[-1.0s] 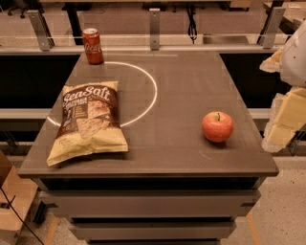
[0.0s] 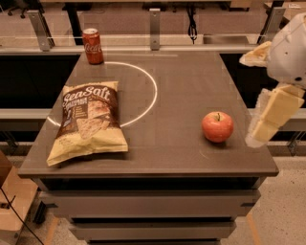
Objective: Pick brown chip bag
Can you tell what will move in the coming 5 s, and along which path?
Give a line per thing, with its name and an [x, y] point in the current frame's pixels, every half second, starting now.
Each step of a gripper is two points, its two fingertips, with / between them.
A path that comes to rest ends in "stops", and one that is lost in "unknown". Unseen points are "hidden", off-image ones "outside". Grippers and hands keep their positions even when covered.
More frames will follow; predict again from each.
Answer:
brown chip bag: [89, 122] [89, 122] [89, 122] [89, 122] [89, 122] [89, 122] [89, 122] [88, 122] [85, 120] [86, 113] [93, 104]
robot gripper: [251, 144]/[240, 61] [213, 140]/[202, 58] [195, 138]/[186, 58] [179, 139]/[173, 61] [145, 143]/[145, 67] [118, 148]/[123, 78] [104, 152]/[112, 88] [96, 151]/[104, 97] [90, 145]/[95, 107] [87, 124]/[92, 106] [88, 105]/[92, 95]

